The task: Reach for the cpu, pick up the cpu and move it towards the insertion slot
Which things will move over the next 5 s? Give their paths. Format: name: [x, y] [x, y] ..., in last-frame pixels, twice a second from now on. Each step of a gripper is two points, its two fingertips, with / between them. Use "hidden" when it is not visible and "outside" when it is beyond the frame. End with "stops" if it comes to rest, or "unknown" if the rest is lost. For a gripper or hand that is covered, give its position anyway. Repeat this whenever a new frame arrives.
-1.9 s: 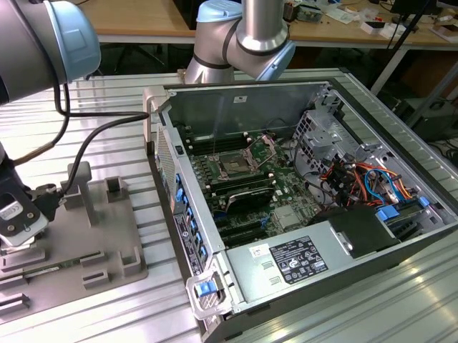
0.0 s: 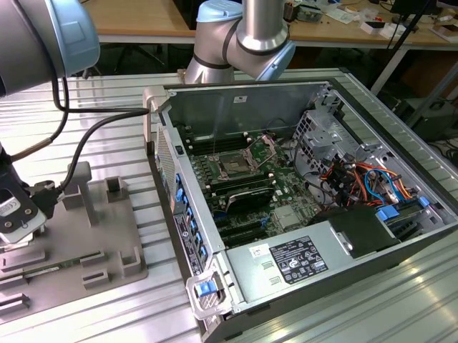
silver square CPU: [17, 235] [16, 234] [15, 232] [14, 231] [13, 230] [13, 229] [13, 228] [12, 226] stops
robot gripper: [0, 238]/[34, 232] [0, 236]/[33, 231] [0, 235]/[33, 230] [0, 234]/[32, 229] [0, 233]/[31, 228] [0, 232]/[31, 227] [0, 230]/[30, 226] [0, 229]/[29, 225] stops

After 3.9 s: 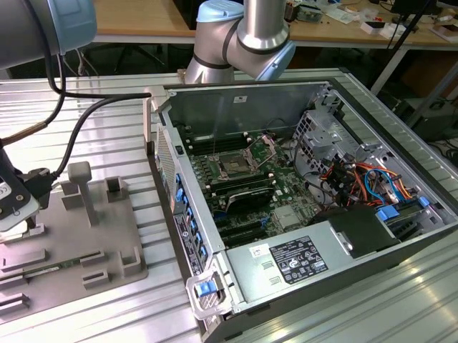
silver square CPU: [11, 226] [11, 225] [10, 224] [10, 223] [9, 222] [8, 221] [8, 220] [7, 220] stops
robot gripper: [0, 229]/[29, 224] [0, 228]/[28, 223] [0, 227]/[28, 222] [0, 226]/[27, 222] [0, 225]/[27, 221] [0, 224]/[26, 220] [0, 223]/[26, 219] [0, 223]/[25, 218] stops

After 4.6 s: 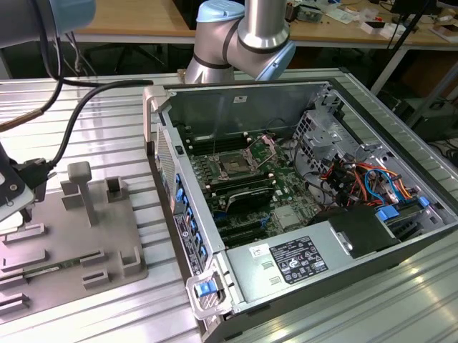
silver square CPU: [6, 218] [6, 217] [5, 216] [5, 215] [4, 214] [4, 213] [3, 212] stops
robot gripper: [0, 221]/[24, 217] [0, 220]/[24, 215] [0, 219]/[23, 214] [0, 218]/[22, 213] [0, 217]/[21, 212] [0, 216]/[21, 211] [0, 215]/[21, 210] stops

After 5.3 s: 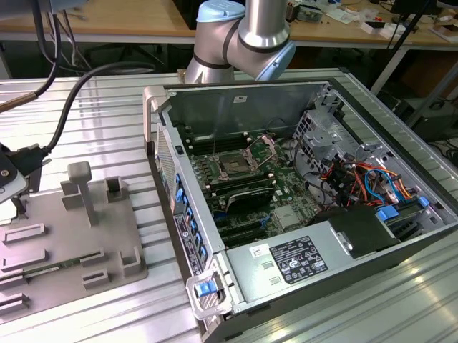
silver square CPU: [1, 209] [1, 208] [1, 207] [0, 206] [0, 205] [0, 204] [0, 203] stops
robot gripper: [0, 212]/[19, 208] [0, 211]/[18, 207] [0, 209]/[17, 206] [0, 208]/[17, 205] [0, 207]/[16, 204] [0, 207]/[15, 203] [0, 206]/[15, 202] [0, 205]/[14, 202] stops

